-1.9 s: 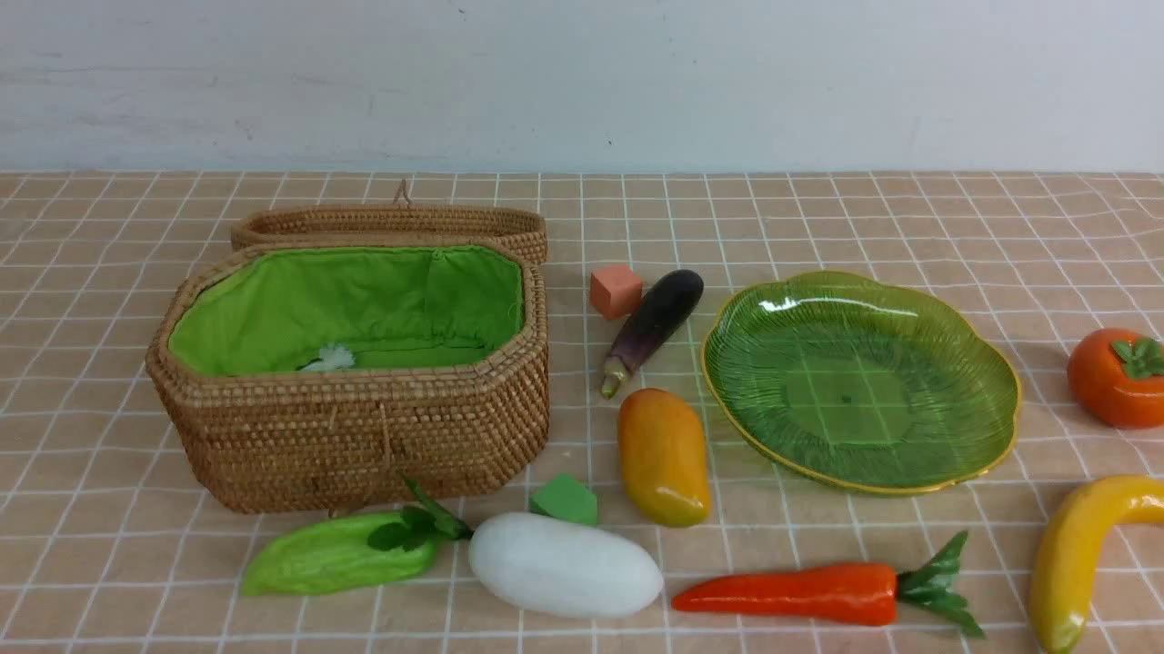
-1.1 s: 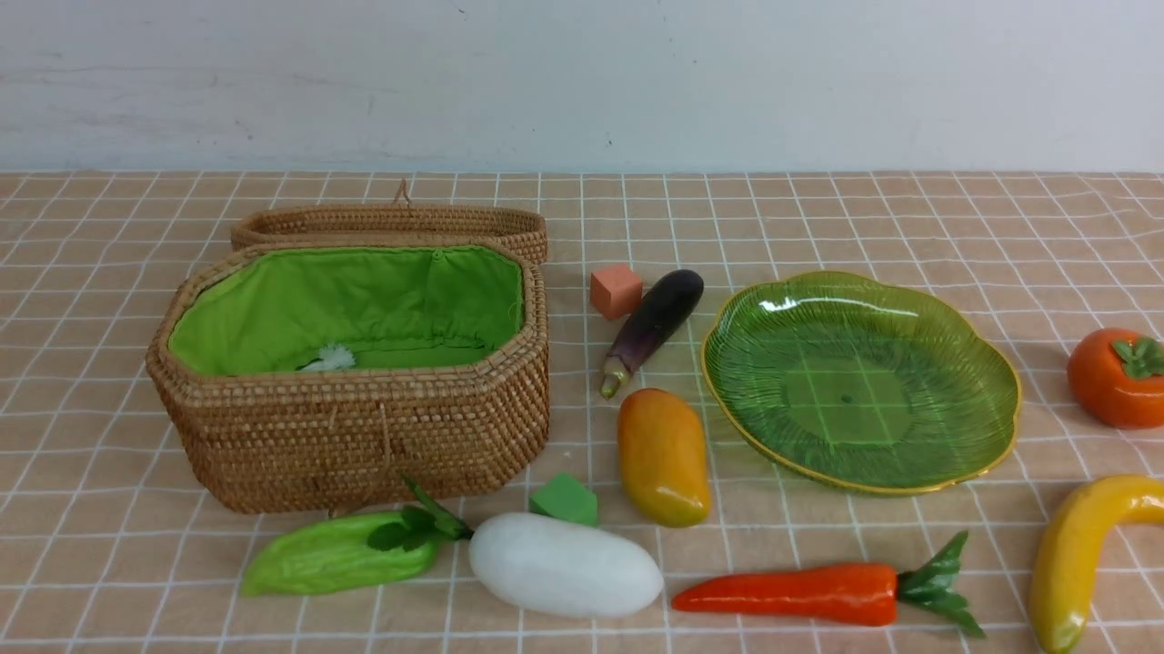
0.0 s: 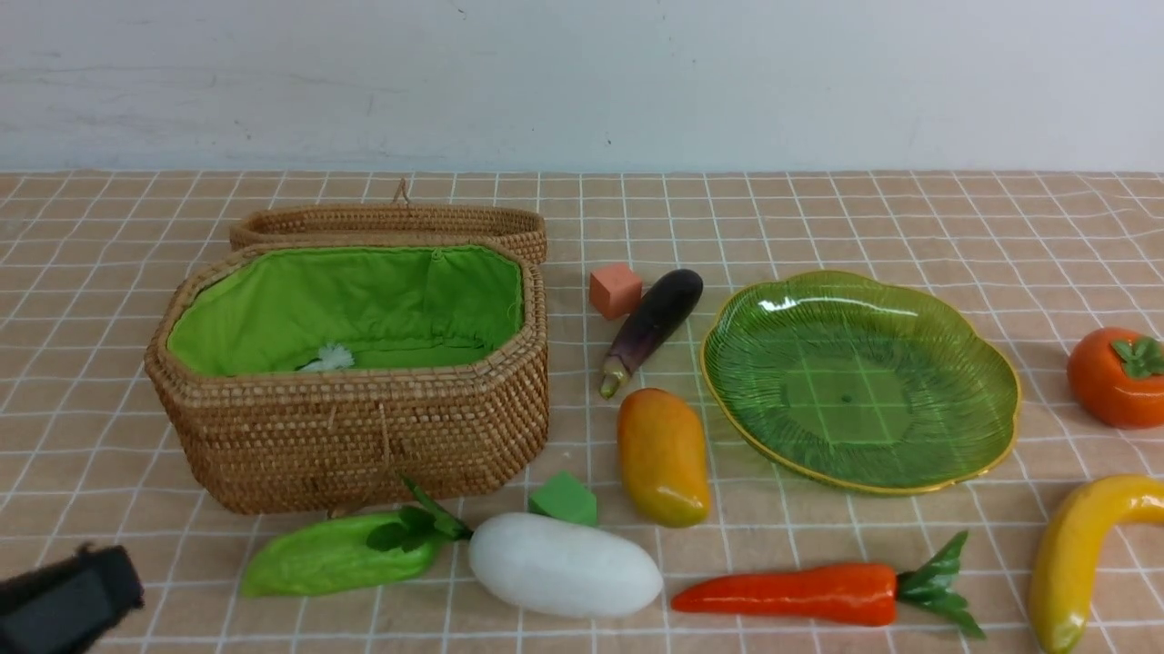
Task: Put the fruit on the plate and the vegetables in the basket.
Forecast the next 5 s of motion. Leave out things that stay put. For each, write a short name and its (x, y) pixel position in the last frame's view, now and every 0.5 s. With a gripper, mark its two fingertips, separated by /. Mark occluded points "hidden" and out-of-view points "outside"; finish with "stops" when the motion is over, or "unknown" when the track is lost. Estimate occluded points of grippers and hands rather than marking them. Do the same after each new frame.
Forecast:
green bitter gourd: (340, 554) (340, 554) (340, 554) (340, 554) (340, 554) (347, 561) (340, 594) (286, 568) (327, 361) (338, 278) hidden
robot's left gripper: (119, 576)/(119, 576) outside (276, 631)/(276, 631) (284, 552)/(308, 615) (296, 517)/(303, 607) (310, 542)/(313, 629) (303, 589)/(306, 652) (190, 584)/outside (223, 239)/(262, 310) (270, 248)/(308, 319) (370, 368)/(415, 404)

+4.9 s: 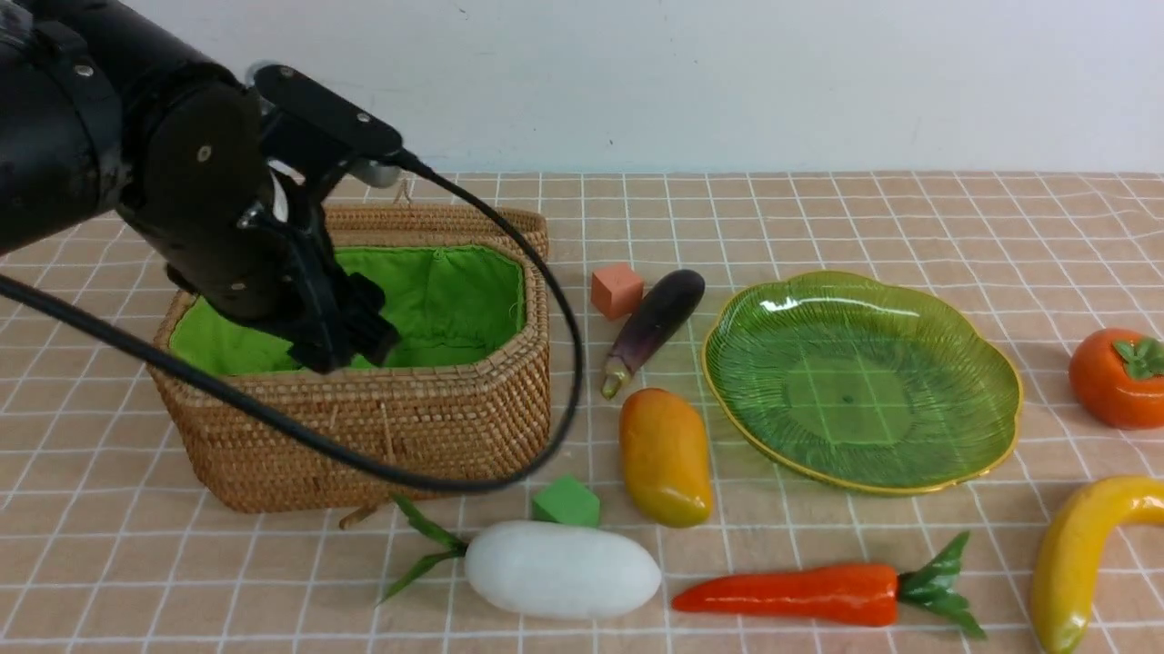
white radish with leaves: (546, 567) (532, 575) (519, 583) (499, 540) (373, 303) (360, 282) (382, 327) (404, 371) hidden hidden hidden
purple eggplant: (653, 327) (653, 327) (653, 327) (653, 327) (653, 327) (653, 327) (653, 327) (653, 327) (653, 327) (653, 327) (658, 281)
robot's left gripper: (285, 305)/(356, 351) (607, 575)/(620, 641) (606, 563)/(606, 647) (581, 546)/(584, 626) (441, 168)/(469, 246) (405, 241)/(447, 327) (583, 285)/(584, 285) (638, 313)/(693, 347) (619, 326)/(669, 355) (612, 345)/(658, 374) (612, 346)/(644, 362)

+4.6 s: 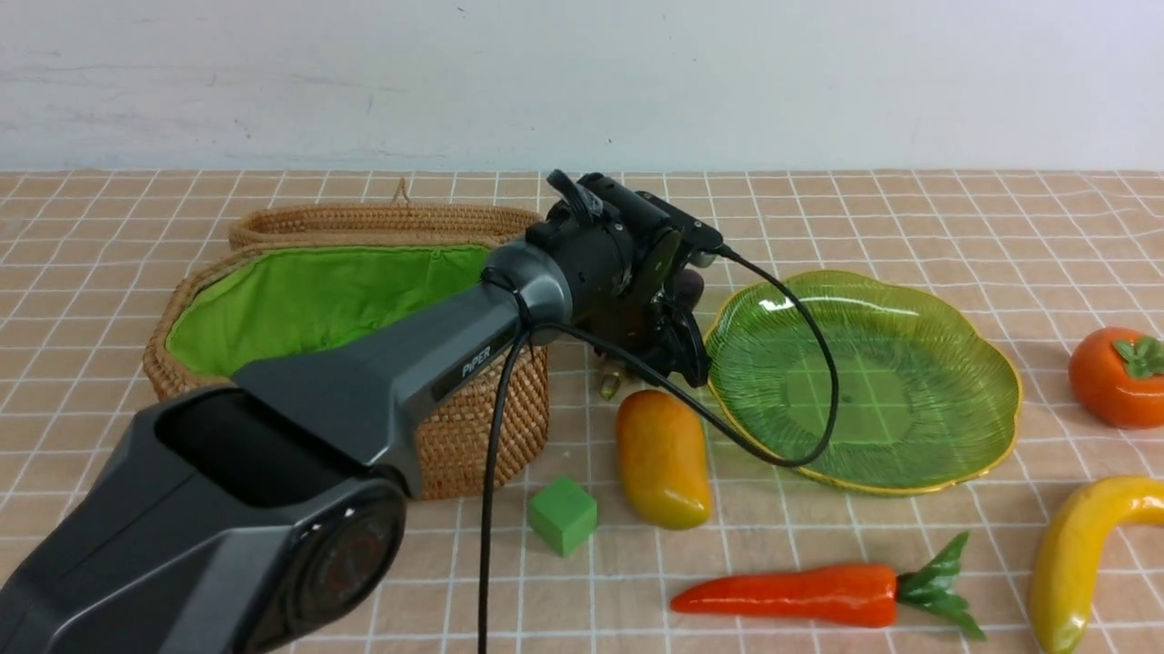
purple eggplant: (653, 327) (659, 270) (665, 213) (640, 183) (493, 261) (346, 340) (353, 340) hidden (353, 340) stops
orange-yellow mango: (664, 456) (665, 457) (666, 457) (667, 458) (667, 458) (667, 458) (667, 458) (667, 458) (655, 461) (772, 408) (859, 385)
robot's left gripper: (611, 345)/(658, 374) (611, 345)/(643, 361) (627, 282)/(663, 301) (547, 157)/(587, 189) (282, 298)/(303, 336) (255, 285)/(321, 344) (577, 396)/(583, 399) (638, 436)/(724, 472) (624, 445)/(692, 478) (789, 291)/(864, 324) (826, 356)/(905, 402)

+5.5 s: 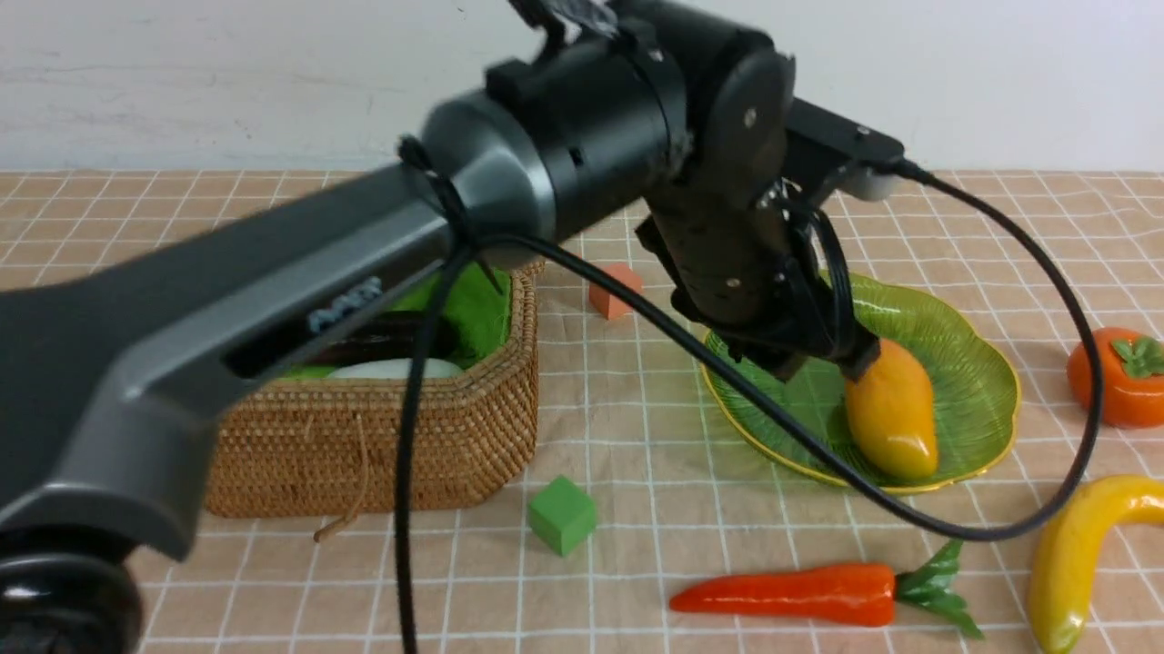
orange carrot with leaves: (833, 592) (833, 592) (833, 592) (833, 589) (816, 545) (599, 300) (385, 293) (374, 343) stops
yellow banana: (1088, 545) (1088, 545) (1088, 545) (1088, 545) (1088, 545) (1088, 545) (1088, 545) (1088, 545) (1088, 545) (1088, 545) (1106, 567)
robot's left gripper: (757, 343)/(797, 370) (666, 350)/(666, 350) (377, 615)/(377, 615) outside outside (269, 516)/(269, 516) (97, 413)/(97, 413) (144, 366)/(145, 366) (237, 400)/(237, 400) (252, 414)/(252, 414) (251, 419)/(251, 419)
robot's right gripper: outside outside (864, 595)/(884, 565) (847, 620)/(845, 550) (826, 625)/(824, 570) (576, 319)/(611, 269) (333, 274)/(366, 221) (500, 211)/(546, 155) (1081, 396)/(1095, 395) (1005, 551)/(1100, 583) (1047, 590)/(1101, 602)

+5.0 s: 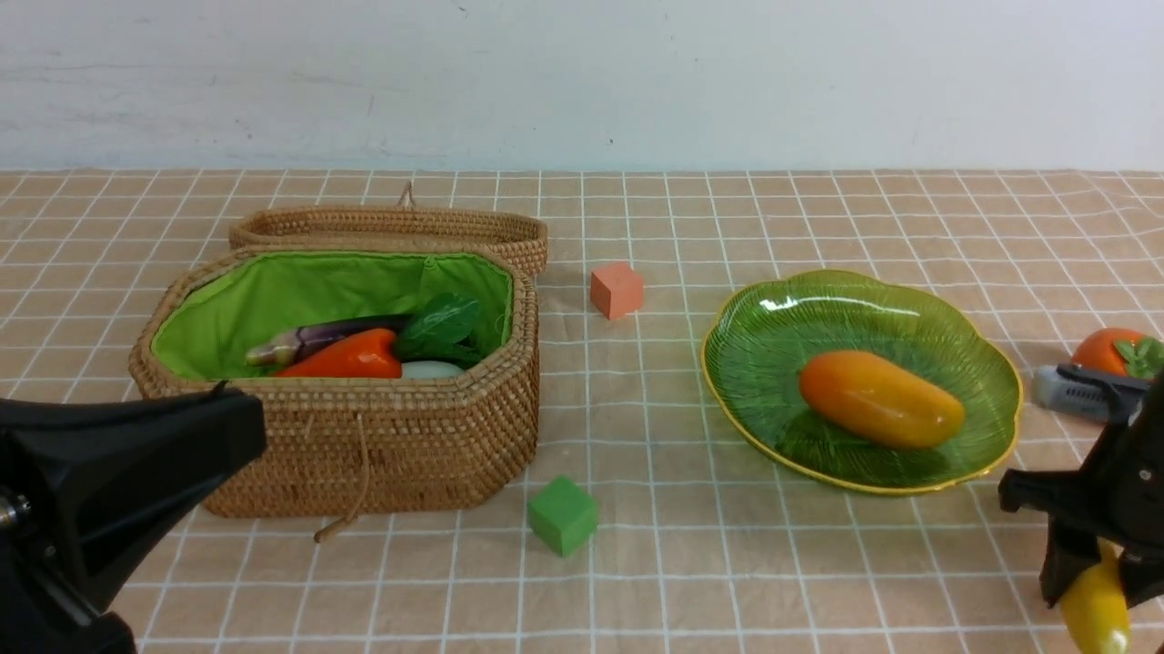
yellow banana: (1106, 567) (838, 312) (794, 351) (803, 342) stops
orange-red persimmon: (1120, 378) (1120, 378) (1120, 378) (1120, 378) (1116, 375) (1092, 361) (1087, 350) (998, 332) (942, 334) (957, 370) (963, 376)
robot's left gripper: (251, 419)/(251, 419) (253, 413)/(253, 413) (252, 414)/(253, 414) (247, 413)/(247, 413) (281, 419)/(281, 419) (302, 407)/(302, 407) (304, 396)/(304, 396) (305, 392)/(305, 393) (298, 383)/(298, 383) (190, 512)/(190, 513) (174, 590)/(174, 590)
robot's right gripper: (1047, 590)/(1101, 602) (790, 349)/(829, 356) (753, 304)/(830, 330) (1151, 292)/outside (1149, 359)/outside (1085, 356)/(1147, 402) (1042, 346)/(1096, 378) (972, 268)/(1027, 295) (920, 287)/(997, 312) outside outside

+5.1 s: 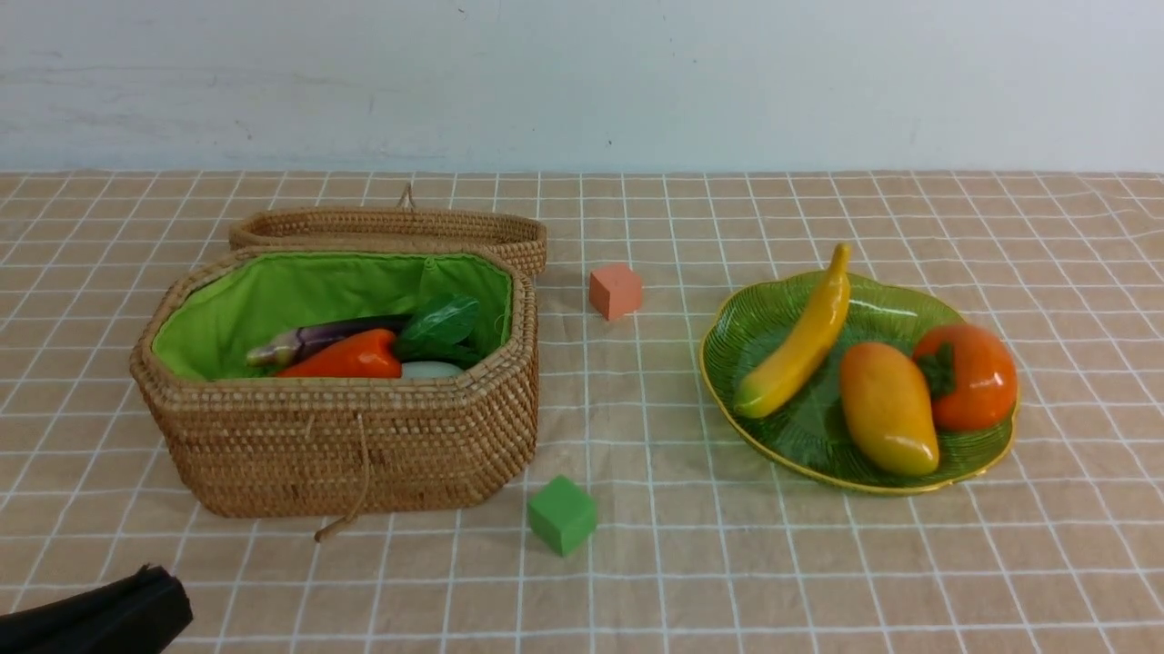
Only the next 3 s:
robot's left gripper: (172, 595)/(173, 595) (164, 610)/(166, 611) (163, 610)/(166, 612) (162, 611)/(167, 615) (160, 609)/(168, 615) outside outside

